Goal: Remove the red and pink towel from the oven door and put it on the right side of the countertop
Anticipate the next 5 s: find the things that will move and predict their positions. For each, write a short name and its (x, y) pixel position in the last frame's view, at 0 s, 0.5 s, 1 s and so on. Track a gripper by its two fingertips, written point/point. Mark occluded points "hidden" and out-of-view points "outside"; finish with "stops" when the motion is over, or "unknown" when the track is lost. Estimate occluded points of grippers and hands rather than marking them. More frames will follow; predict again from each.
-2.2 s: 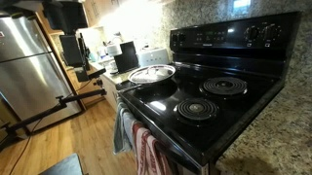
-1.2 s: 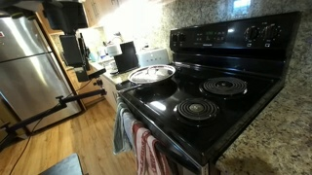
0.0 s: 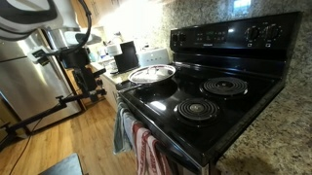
gripper: (96, 101)/(89, 97) (108, 106)/(95, 110) (112, 103)/(99, 108) (113, 103)/(99, 109) (120, 108)/(105, 116) (128, 117)/(113, 124) (135, 123)/(120, 130) (136, 123)/(121, 130) (139, 125)/(124, 132) (144, 127)/(129, 134) (144, 127)/(129, 134)

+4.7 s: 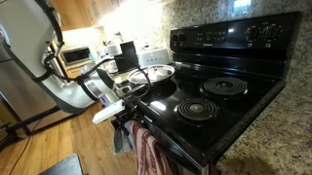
red and pink towel: (148, 153) (148, 153) (148, 153) (148, 153) (148, 153) (148, 153) (147, 153) (142, 150) (148, 154) stops
gripper: (144, 127)/(129, 134) (144, 127)/(129, 134) (144, 127)/(129, 134) (144, 127)/(129, 134) (144, 127)/(129, 134) (143, 128)/(136, 132) (135, 129)/(134, 130) (128, 132)/(126, 133) (136, 133)/(128, 139) (137, 135)/(130, 139) (139, 130)/(125, 140)

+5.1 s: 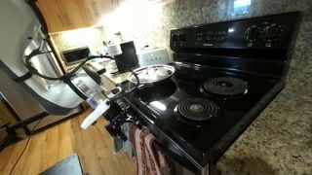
red and pink towel: (148, 154) (148, 153) (148, 154) (149, 155) (149, 154) (149, 153) (148, 151) (143, 148) (138, 144) (131, 136) (125, 125)
gripper: (140, 129)/(126, 140) (146, 125)/(133, 137) (150, 131)/(136, 142) (152, 136)/(138, 145) (151, 136)/(144, 142) (148, 134)/(142, 140) (134, 133)/(133, 134) (128, 130)/(127, 131) (121, 121)/(120, 122) (115, 108)/(114, 109) (113, 92)/(112, 93)

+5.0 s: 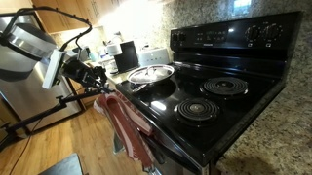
red and pink towel: (125, 125) (121, 118) (117, 111) (121, 114) (124, 118) (124, 118) (125, 114) (131, 87) (143, 61) (171, 43) (174, 65)
gripper: (113, 92)/(112, 93) (109, 85)/(109, 86) (104, 76)/(103, 77) (110, 77)/(109, 78) (115, 83)/(114, 83) (115, 83)/(114, 83) (114, 82)/(114, 83) (121, 48)/(120, 48) (143, 18)/(142, 19) (163, 3)/(162, 4) (171, 25)/(169, 26)

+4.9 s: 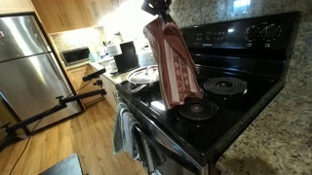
red and pink towel: (174, 63) (175, 80) (175, 82) (164, 67) (162, 38) (174, 31) (209, 30) (240, 34) (267, 41) (288, 49) (294, 59)
gripper: (170, 21)/(169, 22) (173, 48)/(172, 49) (173, 58)/(172, 58) (155, 25)/(154, 26) (157, 3)/(156, 4) outside outside outside outside outside outside

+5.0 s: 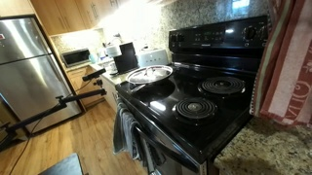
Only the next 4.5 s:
red and pink towel: (294, 59) (283, 71) (289, 87) (292, 107) (294, 126) (291, 134) (290, 136) stops
gripper: outside outside outside outside outside outside (310, 132)/(306, 128) outside/(288, 107) (297, 49)/(257, 48) (240, 44)/(213, 48)

